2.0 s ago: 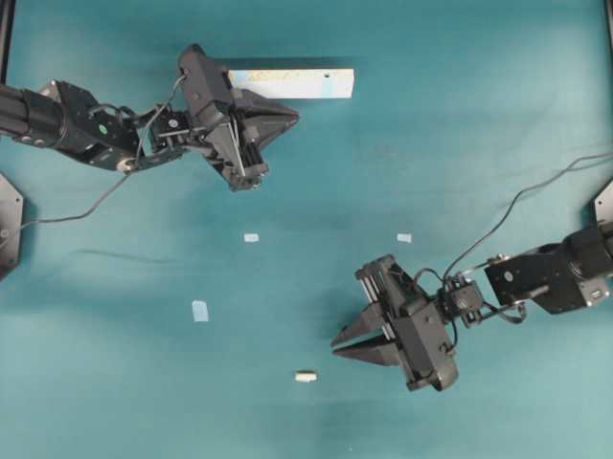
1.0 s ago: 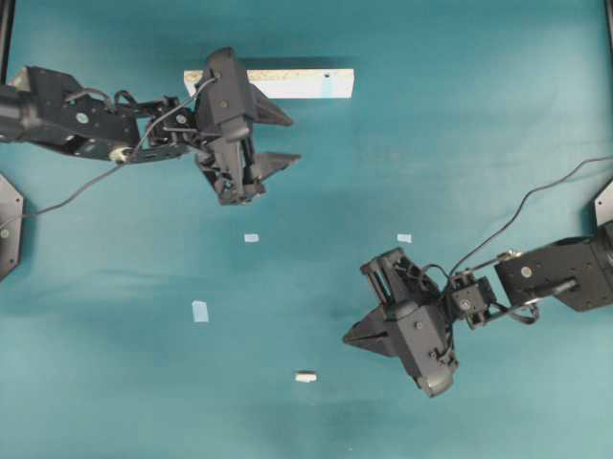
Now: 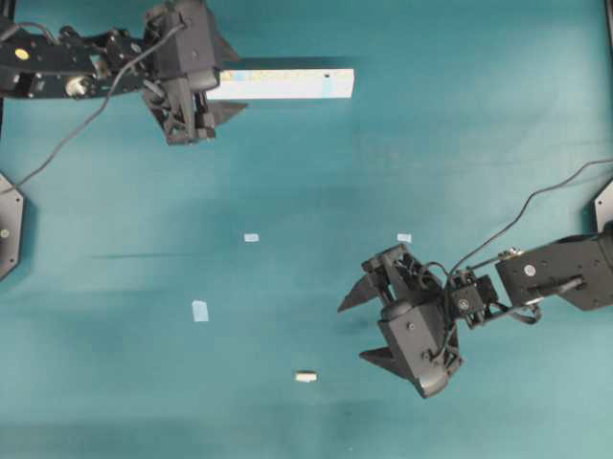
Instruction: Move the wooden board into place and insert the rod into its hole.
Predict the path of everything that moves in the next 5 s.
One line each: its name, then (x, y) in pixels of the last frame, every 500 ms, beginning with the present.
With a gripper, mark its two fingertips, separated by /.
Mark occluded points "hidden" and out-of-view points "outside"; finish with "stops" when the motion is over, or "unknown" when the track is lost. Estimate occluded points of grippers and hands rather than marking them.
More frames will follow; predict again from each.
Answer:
white wooden board with a hole: (269, 83) (269, 83) (269, 83) (269, 83) (270, 88) (276, 84) (299, 127) (317, 175) (333, 217) (337, 228) (337, 227)
robot's left gripper: (235, 44)/(247, 108) (213, 35)/(229, 96) (234, 46)/(248, 103) (244, 60)/(255, 116) (251, 79)/(255, 96) (256, 75)/(259, 93) (275, 117)/(277, 136) (299, 173)/(301, 191) (310, 208)/(312, 227) (316, 223)/(317, 241) (315, 222)/(316, 240)
robot's right gripper: (360, 372)/(334, 311) (359, 371)/(333, 308) (360, 369)/(334, 307) (363, 367)/(337, 305) (364, 366)/(339, 305) (364, 365)/(339, 304) (364, 365)/(338, 303) (367, 364)/(342, 302) stops

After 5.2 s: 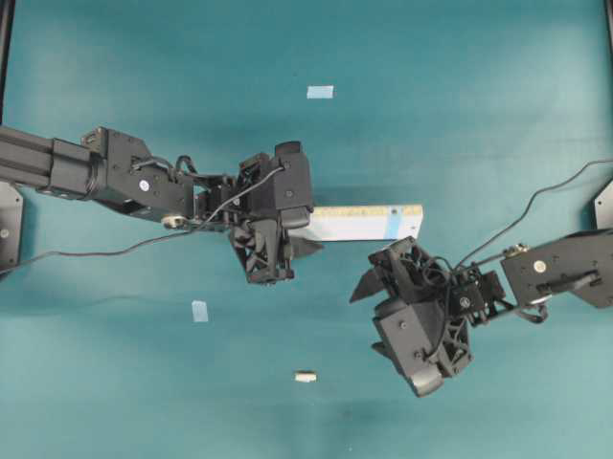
robot's right gripper: (370, 363)/(344, 301) (337, 371)/(330, 308) (301, 389)/(298, 327) (278, 394)/(283, 339) (277, 397)/(284, 345) (280, 393)/(285, 350) (278, 395)/(283, 354) (276, 388)/(279, 367) (278, 386)/(279, 370) (279, 382)/(280, 375) (263, 373)/(263, 366)

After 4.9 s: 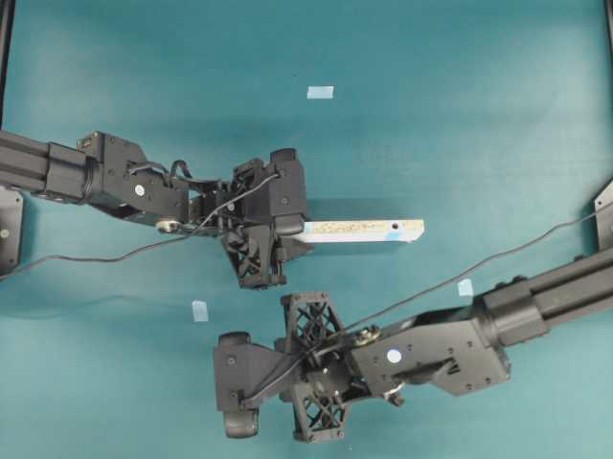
short wooden rod: hidden hidden (319, 305) (343, 276) (383, 231) (416, 205) (440, 203) (454, 201) (422, 210) (399, 225) (391, 230)
robot's left gripper: (309, 217)/(311, 252) (309, 221)/(311, 256) (309, 223)/(311, 259) (309, 224)/(311, 259) (309, 224)/(311, 259) (309, 225)/(311, 258) (309, 231)/(311, 252) stops
robot's right gripper: (267, 375)/(267, 367) (253, 379)/(253, 371) (276, 327)/(276, 319) (329, 290)/(328, 281) (380, 235)/(379, 227) (422, 210)/(421, 202) (443, 210)/(441, 202) (464, 205)/(463, 197) (432, 213)/(431, 206) (403, 223)/(402, 216) (394, 231)/(393, 224)

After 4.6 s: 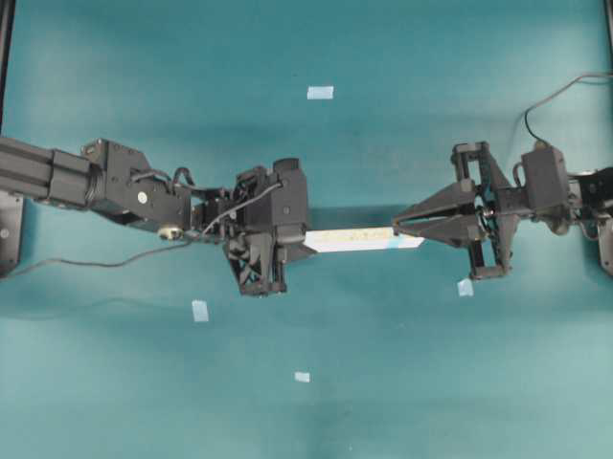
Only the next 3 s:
robot's right gripper: (402, 227)/(401, 220) (393, 231)/(392, 224) (393, 233)/(392, 226) (392, 236)/(391, 229) (395, 231)/(394, 225) (397, 231)/(396, 224) (399, 239)/(398, 232)

